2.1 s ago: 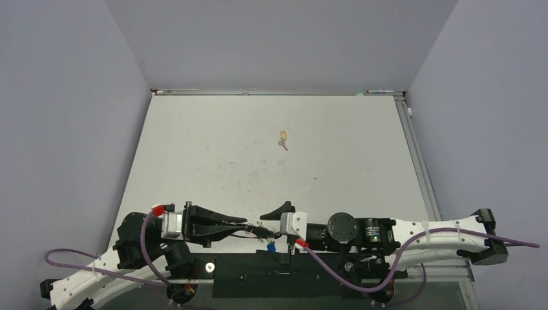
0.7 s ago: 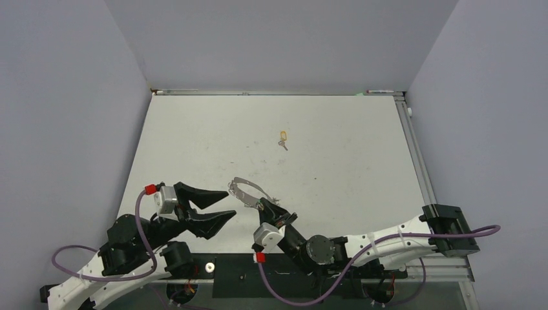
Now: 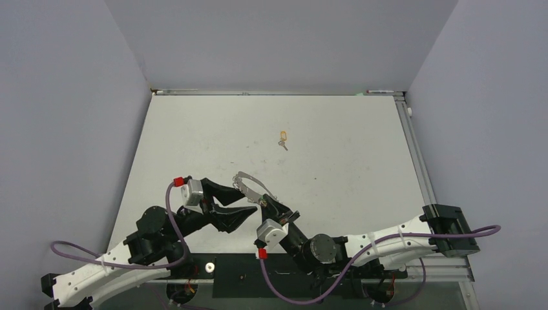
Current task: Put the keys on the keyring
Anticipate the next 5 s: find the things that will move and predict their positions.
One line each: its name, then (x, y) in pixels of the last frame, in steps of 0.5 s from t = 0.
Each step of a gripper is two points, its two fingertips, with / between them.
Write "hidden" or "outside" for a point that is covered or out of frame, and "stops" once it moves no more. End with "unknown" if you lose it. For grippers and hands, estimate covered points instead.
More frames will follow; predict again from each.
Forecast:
large metal keyring with tagged keys: (255, 190) (255, 190) (254, 188) (250, 179) (245, 169) (242, 163) (247, 180) (241, 198) (253, 215) (252, 219) (251, 221)
robot's left gripper: (251, 191)/(257, 205) (252, 193)/(256, 204) (252, 196)/(253, 199) (252, 194)/(253, 195) (251, 176)/(252, 177) (243, 166)/(244, 167) (245, 172)/(246, 173) (244, 189)/(245, 191) (247, 208)/(248, 210) (248, 215)/(248, 218) (248, 214)/(249, 217)
robot's right gripper: (260, 197)/(263, 194) (260, 197)/(263, 194) (259, 195)/(262, 193) (258, 192)/(261, 189) (255, 175)/(258, 173) (243, 167)/(246, 165) (245, 180)/(264, 165) (273, 171)/(292, 152) (266, 205)/(275, 179) (260, 223)/(260, 206) (253, 222)/(252, 211)

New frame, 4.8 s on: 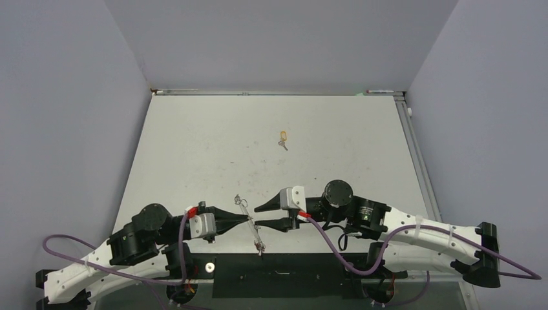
large metal keyring with tagged keys: (250, 222) (252, 220) (248, 215) (248, 212) (248, 214) (251, 215) (254, 217) (254, 215) (254, 212) (253, 203) (254, 198)
robot's left gripper: (248, 216)/(249, 218) (248, 212)/(248, 215) (247, 208)/(248, 210) (245, 203)/(247, 212) (239, 198)/(242, 213) (246, 207)/(247, 216) (249, 208)/(250, 216) (251, 206)/(252, 212) (254, 206)/(254, 208) (249, 197)/(250, 199) (252, 189)/(253, 191)
robot's right gripper: (255, 222)/(254, 210) (251, 220)/(250, 211) (249, 213)/(249, 209) (249, 209)/(250, 205) (251, 210)/(251, 206) (253, 214)/(253, 211) (253, 213)/(253, 210) (252, 212)/(252, 209) (255, 210)/(255, 204) (261, 210)/(271, 184) (256, 219)/(266, 194)

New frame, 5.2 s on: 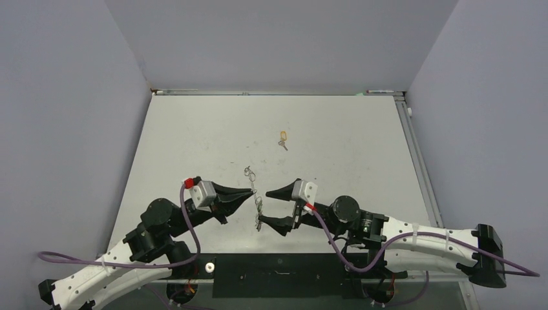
large metal keyring with tagged keys: (255, 197) (253, 208) (254, 208) (255, 207) (253, 205) (253, 205) (253, 206) (258, 203) (283, 184) (314, 168) (336, 163)
robot's left gripper: (252, 189)/(253, 191) (253, 197)/(253, 199) (253, 199)/(253, 202) (252, 199)/(253, 201) (252, 197)/(252, 199) (252, 197)/(252, 199) (246, 190)/(253, 212) (214, 178)/(232, 209) (211, 170)/(237, 187) (227, 158)/(255, 168) (252, 132)/(273, 139)
robot's right gripper: (259, 216)/(266, 193) (260, 207)/(261, 196) (256, 206)/(256, 199) (253, 205)/(254, 201) (251, 203)/(251, 198) (251, 203)/(251, 200) (250, 205)/(250, 202) (255, 205)/(255, 202) (278, 182)/(279, 180) (316, 156)/(319, 155) (334, 153)/(337, 152)

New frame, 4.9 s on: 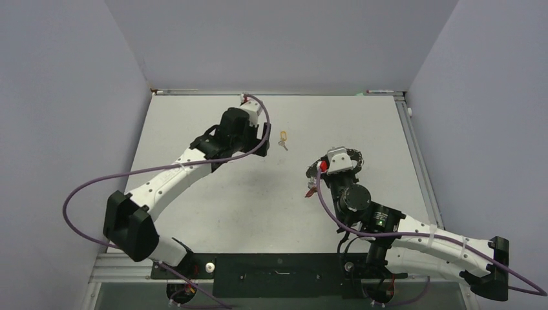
large metal keyring with tagged keys: (336, 164) (336, 163) (336, 163) (337, 164) (337, 162) (335, 162) (332, 162) (331, 163) (325, 165) stops
key with yellow tag: (283, 140) (283, 140) (283, 140) (283, 140) (283, 140) (286, 140) (273, 156) (268, 194) (267, 200) (267, 201) hidden
robot's left gripper: (245, 139)/(267, 146) (267, 131)/(282, 137) (274, 134)/(284, 138) (277, 137)/(284, 140) (279, 138)/(283, 139) (280, 137)/(282, 138) (269, 153)/(270, 153) (263, 188)/(265, 189) (257, 194)/(263, 197) stops
robot's right gripper: (333, 153)/(336, 152) (335, 153)/(338, 152) (335, 153)/(338, 152) (334, 153)/(337, 152) (333, 153)/(336, 153) (332, 154)/(335, 153) (331, 154)/(334, 154) (327, 155)/(330, 154) (321, 157)/(324, 156) stops

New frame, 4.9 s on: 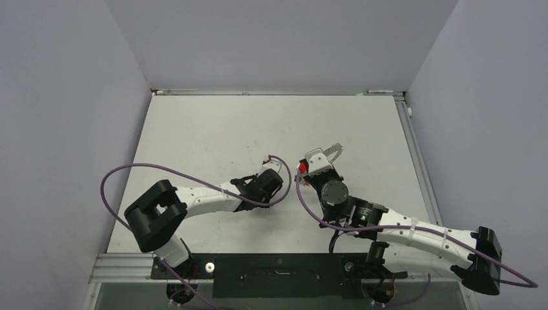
large metal keyring with tagged keys: (322, 164) (323, 164) (323, 164) (321, 165) (317, 166) (303, 173) (283, 192) (275, 208) (271, 219) (270, 223) (268, 224)
key with yellow tag: hidden hidden hidden hidden (268, 188) (260, 199) (250, 203) (251, 206) (256, 212) (260, 219) (261, 220)
robot's left gripper: (260, 196)/(265, 198) (260, 196)/(263, 197) (261, 196)/(262, 196) (266, 193)/(267, 194) (266, 184)/(267, 185) (255, 197)/(256, 198) (247, 199)/(248, 201) (248, 201)/(249, 203) (252, 207)/(252, 209) (257, 215)/(257, 217) (259, 216)/(259, 219)
robot's right gripper: (318, 157)/(321, 156) (317, 158)/(320, 156) (317, 158)/(320, 157) (317, 158)/(320, 157) (317, 158)/(319, 157) (306, 163)/(308, 161) (282, 186)/(284, 183) (274, 208)/(275, 205) (272, 217)/(273, 214) (270, 222)/(270, 219) (268, 224)/(268, 221)

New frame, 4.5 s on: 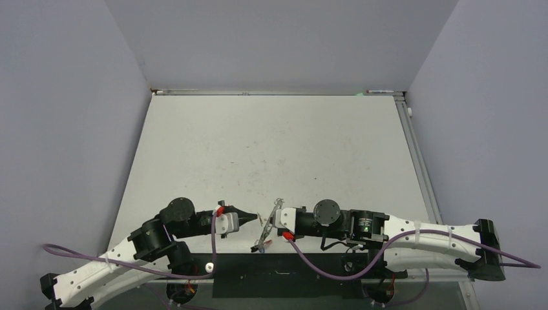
robot's left gripper: (257, 215)/(257, 217) (259, 217)/(259, 219) (260, 220)/(260, 222) (260, 222)/(261, 224) (261, 223)/(261, 225) (262, 225)/(262, 227) (262, 224)/(262, 226) (261, 220)/(262, 227) (259, 212)/(260, 229) (257, 208)/(260, 226) (251, 195)/(258, 213)

